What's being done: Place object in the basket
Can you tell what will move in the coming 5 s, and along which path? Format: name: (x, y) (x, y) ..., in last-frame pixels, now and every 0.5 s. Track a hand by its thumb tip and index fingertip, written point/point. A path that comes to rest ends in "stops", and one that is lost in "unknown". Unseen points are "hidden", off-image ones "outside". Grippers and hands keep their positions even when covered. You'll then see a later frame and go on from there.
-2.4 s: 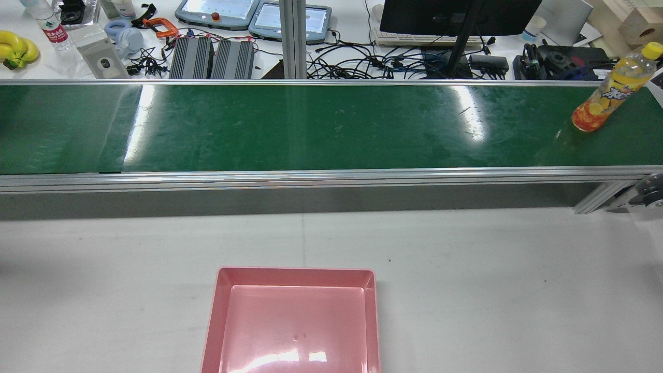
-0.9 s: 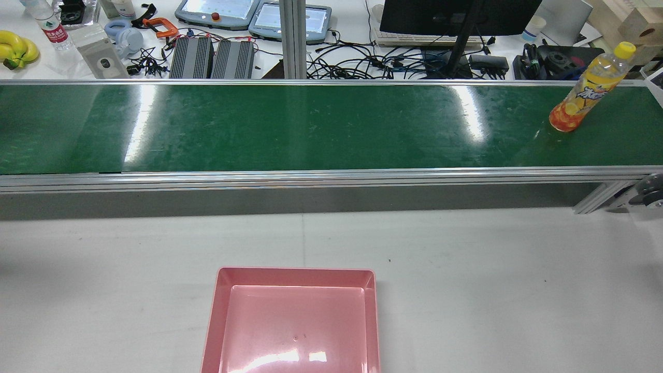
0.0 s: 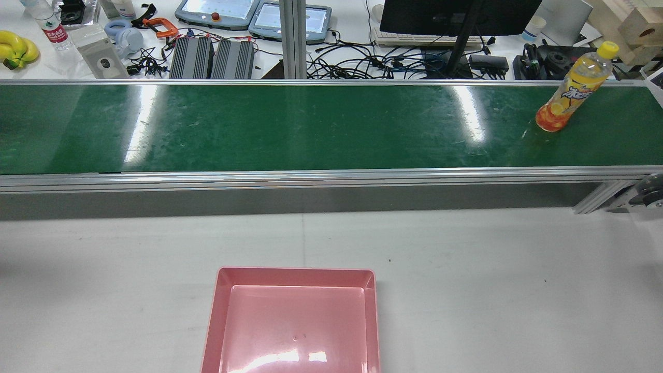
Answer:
orange drink bottle with yellow cap: (575, 90) (567, 89) (558, 89) (550, 89) (542, 89) (533, 89) (524, 89) (516, 89) (507, 89) (498, 89) (490, 89)

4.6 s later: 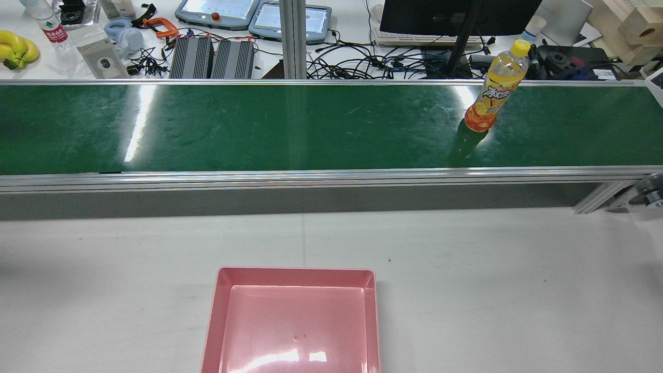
orange drink bottle with yellow cap: (496, 89) (488, 89) (479, 88) (470, 88) (461, 88) (452, 88) (442, 88) (434, 88) (425, 88) (415, 88) (406, 88)
robot's left hand: outside outside outside outside outside outside outside outside outside (9, 29) (25, 38)

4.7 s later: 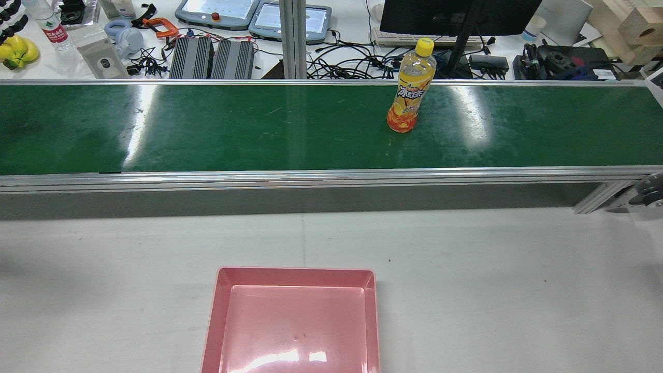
orange drink bottle with yellow cap: (411, 88) (402, 88) (393, 88) (384, 88) (375, 88) (365, 88) (356, 87) (346, 87) (336, 87) (326, 87) (317, 87)
white and black five-fingered robot hand: (0, 70)/(15, 0) (6, 74)/(18, 0) (13, 77)/(22, 0) stops

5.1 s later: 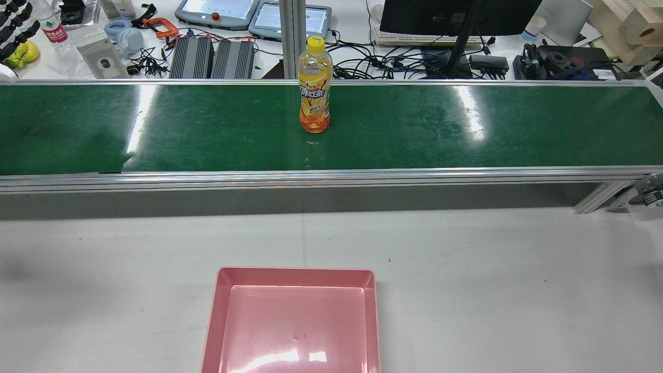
orange drink bottle with yellow cap: (315, 87) (306, 87) (296, 87) (286, 87) (276, 87) (266, 86) (256, 86) (246, 86) (236, 86) (226, 86) (216, 86)
white and black five-fingered robot hand: (17, 80)/(27, 0) (60, 98)/(70, 11) (91, 109)/(102, 20) (104, 111)/(111, 20) (113, 106)/(116, 14) (126, 100)/(127, 8) (142, 94)/(140, 4) (160, 93)/(153, 5) (173, 104)/(165, 15) (190, 113)/(189, 28) (204, 107)/(201, 23)

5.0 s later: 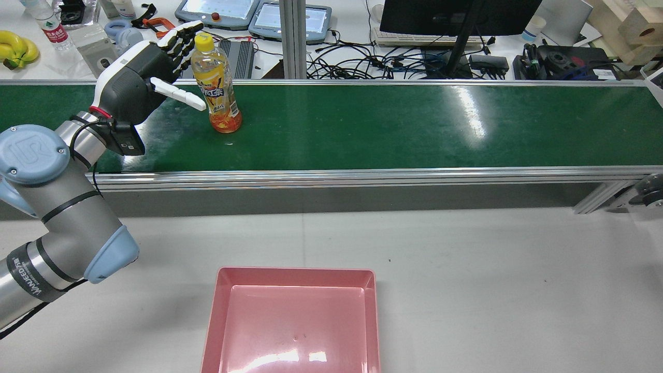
orange drink bottle with yellow cap: (217, 86) (206, 86) (196, 88) (186, 91) (183, 89) (194, 91) (230, 128) (271, 192) (281, 231) (282, 261) (301, 293)
white and black five-fingered robot hand: (204, 107)/(201, 23) (210, 108)/(207, 24) (202, 101)/(203, 38) (195, 94)/(198, 53) (193, 87)/(198, 54) (204, 88)/(215, 56) (238, 132)/(260, 96) (278, 204)/(305, 163) (289, 257)/(326, 189) (291, 302)/(339, 203) (292, 340)/(349, 205)

